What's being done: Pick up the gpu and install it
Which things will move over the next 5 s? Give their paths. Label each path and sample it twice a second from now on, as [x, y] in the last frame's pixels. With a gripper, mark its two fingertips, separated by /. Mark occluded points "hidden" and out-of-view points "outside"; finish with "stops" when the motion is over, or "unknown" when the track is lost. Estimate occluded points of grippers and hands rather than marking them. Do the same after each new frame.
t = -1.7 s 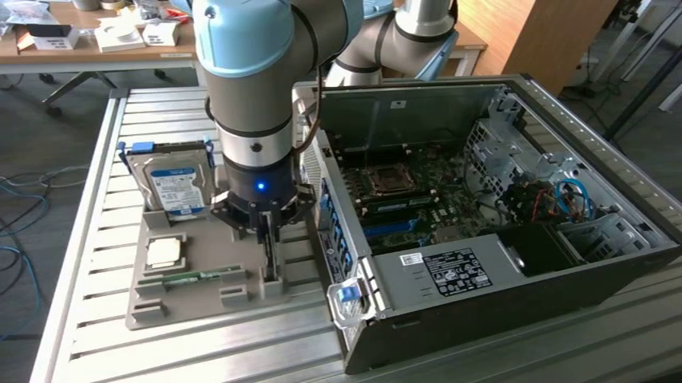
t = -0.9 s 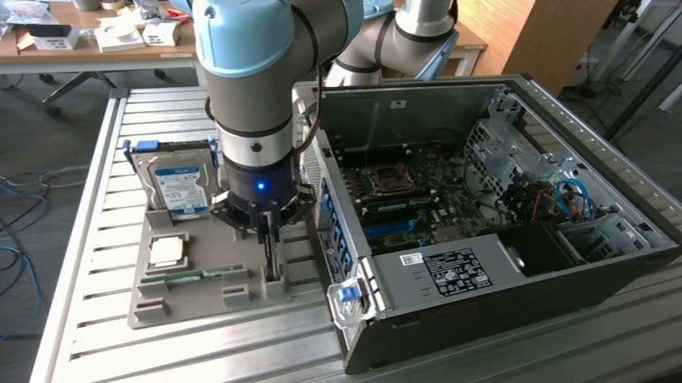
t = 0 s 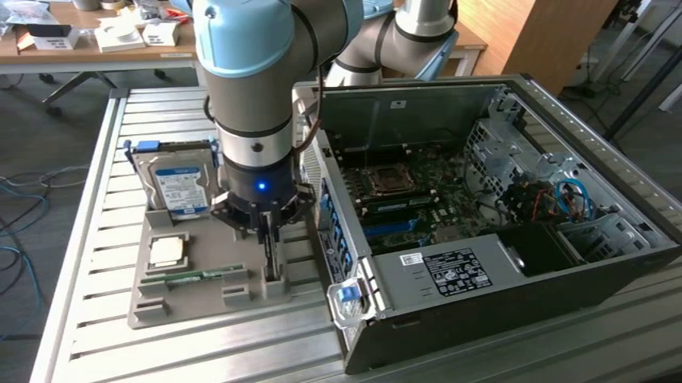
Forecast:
graphics card: [270, 238] [270, 238] [269, 236] [269, 231] [268, 224] [267, 214] [266, 203] [265, 191] [265, 178] [265, 165] [265, 151]
black two-finger gripper: [262, 243]/[278, 242] [262, 243]/[278, 242] [262, 240]/[278, 239] [261, 234]/[277, 233] [261, 228]/[277, 227] [259, 217]/[276, 216] [258, 206]/[276, 205] [257, 194]/[275, 193] [256, 181]/[275, 180] [256, 167]/[276, 166] [255, 153]/[276, 152]

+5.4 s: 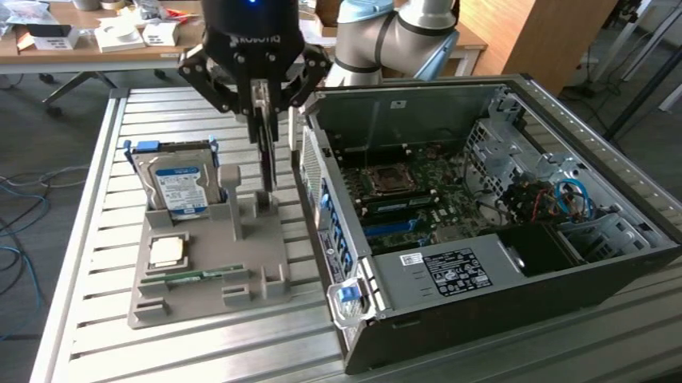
graphics card: [264, 139] [264, 123] [265, 113] [270, 112] [278, 111] [292, 110] [311, 110] [327, 109] [342, 108] [350, 107] [357, 107]
black two-finger gripper: [254, 143]/[275, 141] [253, 126]/[275, 124] [253, 115]/[276, 114] [258, 114]/[281, 113] [266, 114]/[289, 113] [281, 113]/[303, 112] [300, 112]/[322, 111] [316, 110]/[338, 109] [332, 110]/[353, 109] [340, 109]/[361, 108] [349, 108]/[369, 107]

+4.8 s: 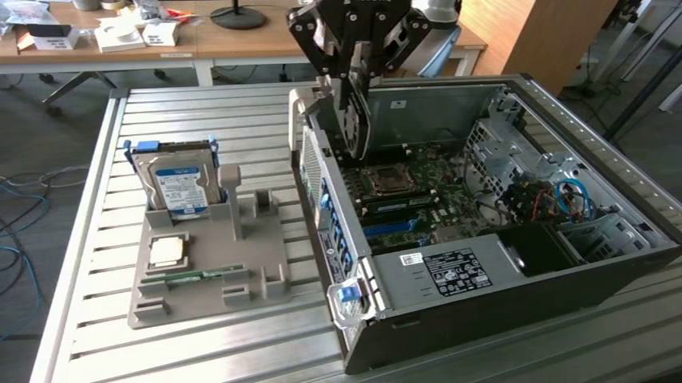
graphics card: [353, 107] [364, 107] [377, 106] [394, 105] [410, 104] [422, 103] [432, 103] [441, 102] [451, 102] [460, 101] [465, 101]
black two-finger gripper: [344, 109]/[364, 107] [356, 108]/[376, 107] [370, 107]/[390, 106] [388, 107]/[407, 105] [405, 105]/[424, 104] [417, 105]/[436, 103] [428, 104]/[447, 103] [439, 103]/[458, 102] [450, 103]/[468, 102] [460, 102]/[478, 101] [465, 102]/[483, 101]

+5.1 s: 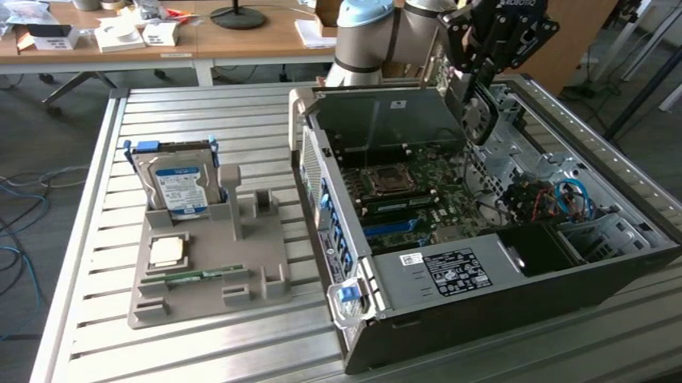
graphics card: [466, 101] [463, 108] [460, 114] [456, 120] [453, 127] [450, 133] [448, 136] [453, 135] stops
black two-finger gripper: [466, 102]/[484, 101] [462, 110]/[480, 109] [459, 117]/[477, 116] [456, 123]/[473, 122] [453, 130]/[470, 129] [450, 136]/[467, 135] [449, 140]/[466, 139] [454, 139]/[471, 138] stops

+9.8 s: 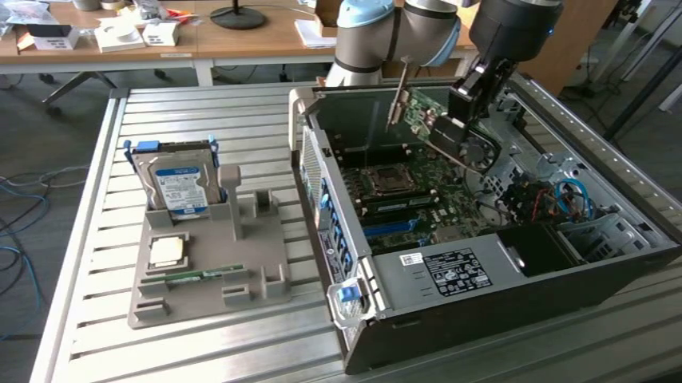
graphics card: [444, 130] [443, 130] [442, 130] [441, 131] [439, 132] [438, 133] [437, 134] [436, 136] stops

